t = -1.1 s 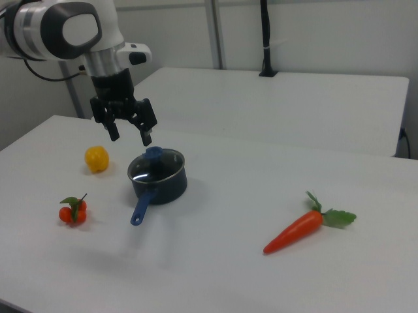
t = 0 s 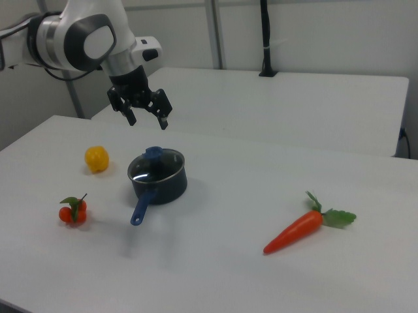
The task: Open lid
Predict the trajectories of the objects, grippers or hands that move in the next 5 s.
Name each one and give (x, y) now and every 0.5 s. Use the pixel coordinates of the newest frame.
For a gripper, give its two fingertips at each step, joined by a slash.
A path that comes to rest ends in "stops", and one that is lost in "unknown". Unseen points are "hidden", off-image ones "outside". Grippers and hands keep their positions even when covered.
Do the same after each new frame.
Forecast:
glass lid with blue knob: (156, 164) (156, 164) (156, 164) (156, 164) (156, 164) (156, 164) (153, 160) (150, 156) (165, 172) (187, 197) (209, 222)
gripper: (167, 127)/(138, 124) (165, 139)/(138, 138) (168, 147)/(142, 146) (169, 154)/(144, 152) (168, 157)/(147, 155) (167, 155)/(148, 154) (167, 155)/(148, 154) (161, 148)/(145, 147) (174, 139)/(157, 137) (223, 181)/(205, 176) (225, 218)/(208, 213)

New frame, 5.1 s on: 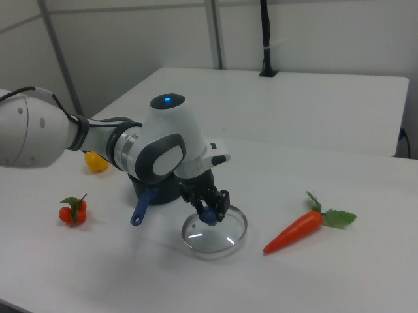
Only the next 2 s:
gripper: (224, 218)/(207, 212) (221, 222)/(204, 217) (226, 218)/(199, 209) (220, 187)/(192, 178) (166, 141)/(138, 138)

